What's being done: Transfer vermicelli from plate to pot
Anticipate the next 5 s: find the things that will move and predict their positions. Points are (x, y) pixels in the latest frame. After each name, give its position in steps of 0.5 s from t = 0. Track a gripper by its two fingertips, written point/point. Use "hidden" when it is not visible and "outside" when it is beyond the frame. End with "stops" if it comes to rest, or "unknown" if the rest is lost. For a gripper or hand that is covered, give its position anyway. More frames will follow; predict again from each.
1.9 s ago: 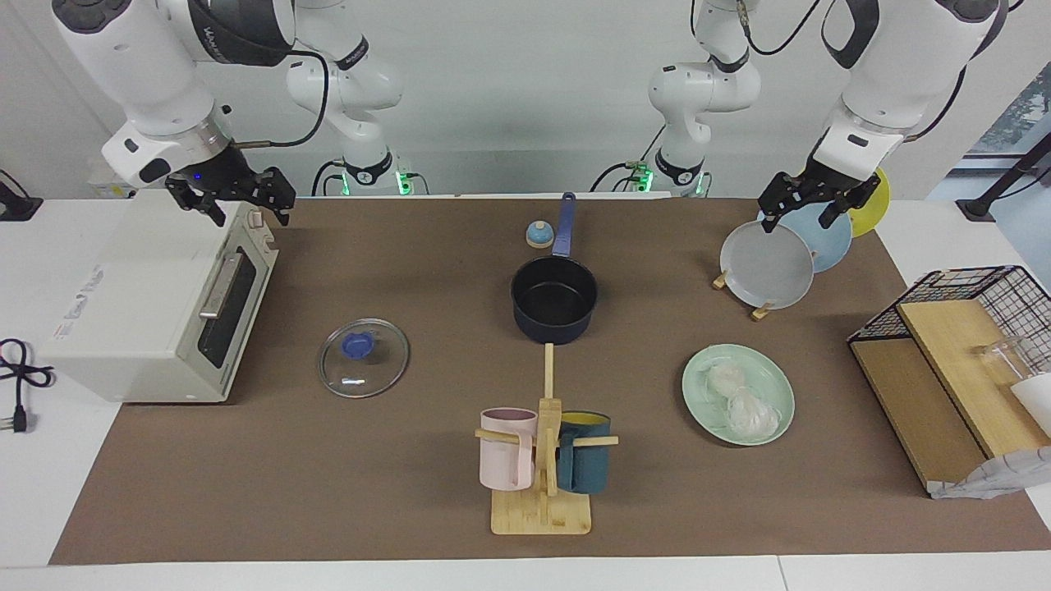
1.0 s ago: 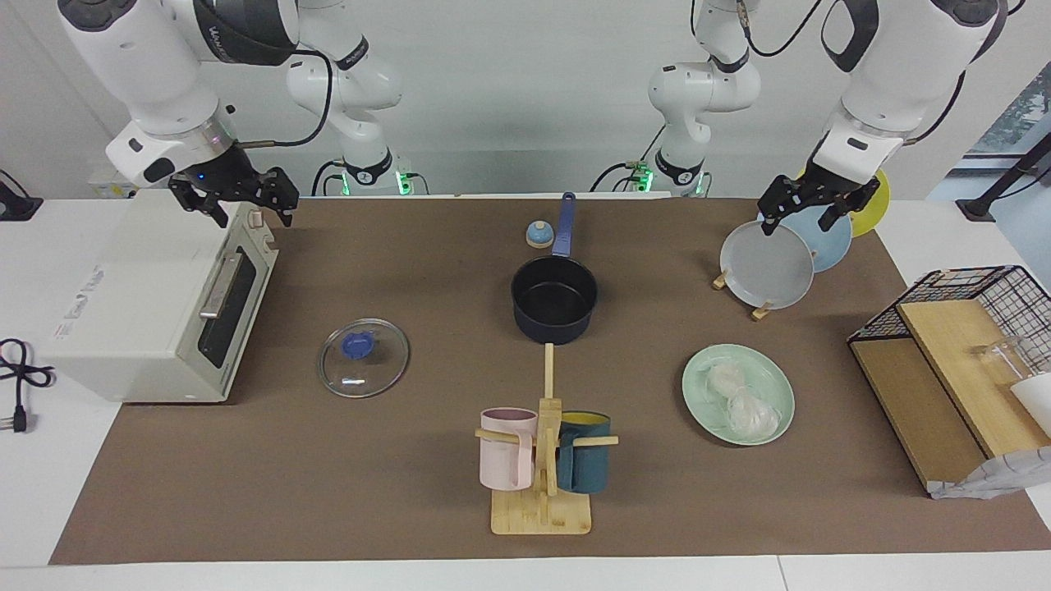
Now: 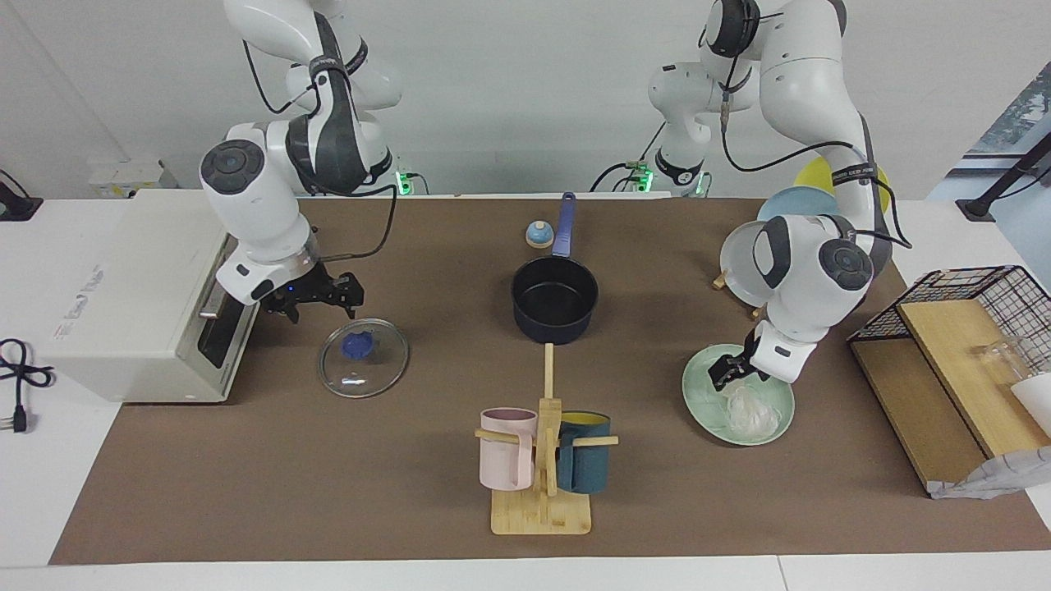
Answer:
white vermicelli bundle: (742, 402) (742, 402) (745, 405) (739, 380) (681, 308) (579, 285) (565, 295) (562, 304) stops
glass lid with blue knob: (363, 356) (363, 356) (363, 356) (364, 356) (366, 356) (365, 351) (363, 327) (360, 295) (365, 271) (412, 257) (458, 242)
robot's left gripper: (723, 388)/(764, 377) (713, 386)/(753, 377) (725, 388)/(745, 385) (734, 381)/(746, 380) (654, 267)/(666, 265) (559, 264)/(571, 263) (554, 278)/(565, 277) (548, 296)/(558, 294) (540, 274)/(577, 270) (660, 240)/(709, 237) (751, 246)/(803, 245)
robot's right gripper: (298, 319)/(350, 315) (322, 342)/(370, 337) (337, 354)/(383, 348) (346, 355)/(380, 350) (347, 356)/(379, 350) (348, 350)/(381, 343) (343, 327)/(378, 319) (338, 292)/(375, 284) (344, 263)/(382, 254) (378, 248)/(416, 242) (456, 233)/(493, 231)

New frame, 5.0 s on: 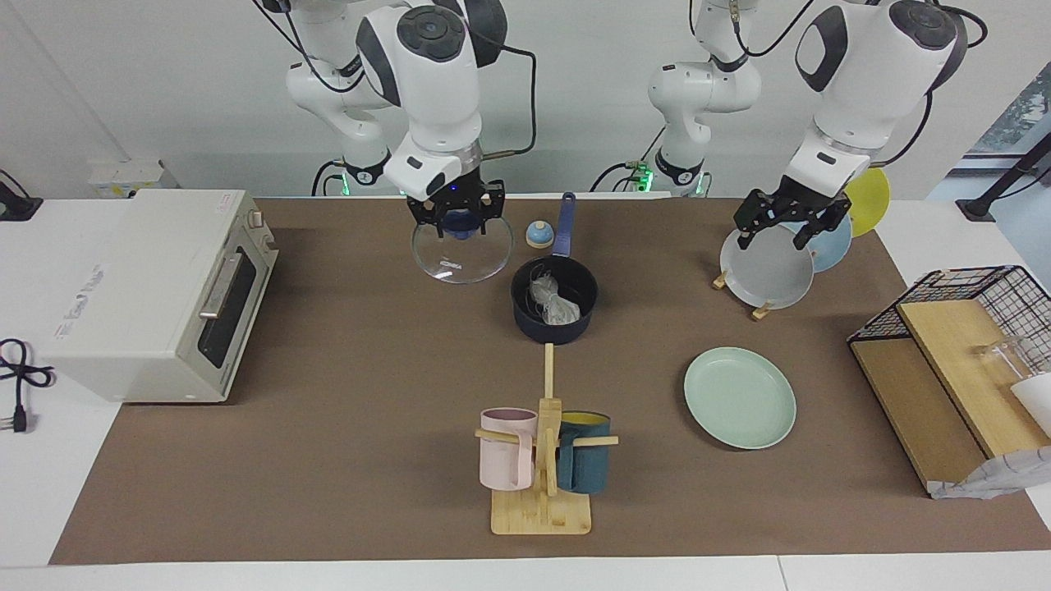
glass lid with blue knob: (461, 241) (536, 250) (547, 272) (554, 283) stops
robot's left gripper: (751, 246)/(803, 245) (758, 217)/(812, 214) (757, 228)/(811, 225) stops
robot's right gripper: (460, 233)/(497, 231) (523, 243)/(558, 242) (532, 264)/(565, 264) (543, 277)/(575, 277) (546, 282)/(578, 282) stops

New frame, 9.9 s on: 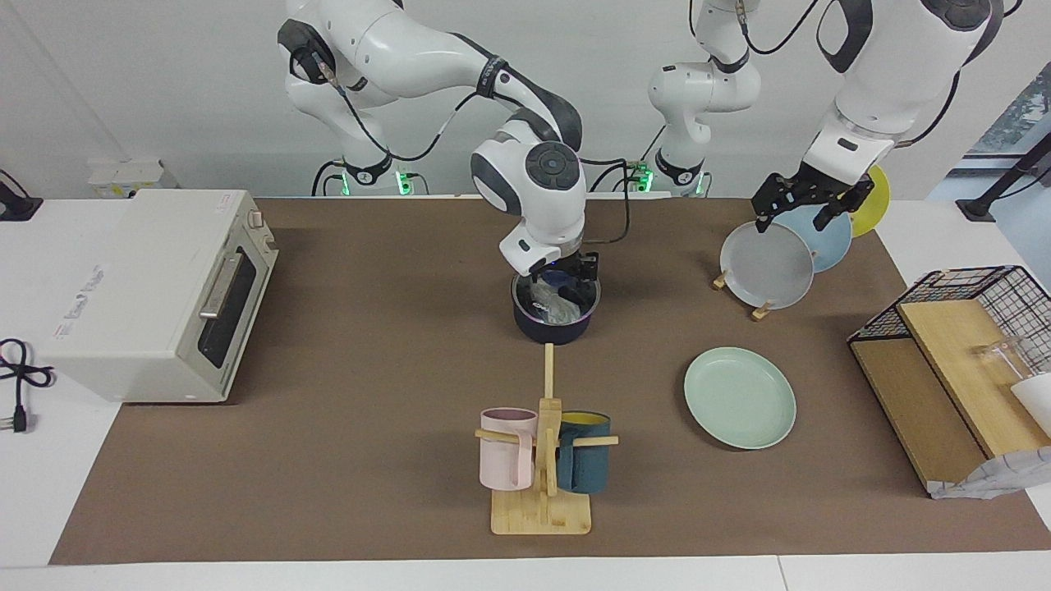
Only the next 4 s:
robot's right gripper: (538, 281)/(578, 285) (534, 275)/(581, 279) (455, 257)/(508, 258) (329, 230)/(389, 228) (270, 227)/(332, 224) (240, 232)/(302, 230) (231, 225)/(293, 223) (222, 224)/(284, 223) (218, 221)/(279, 222)

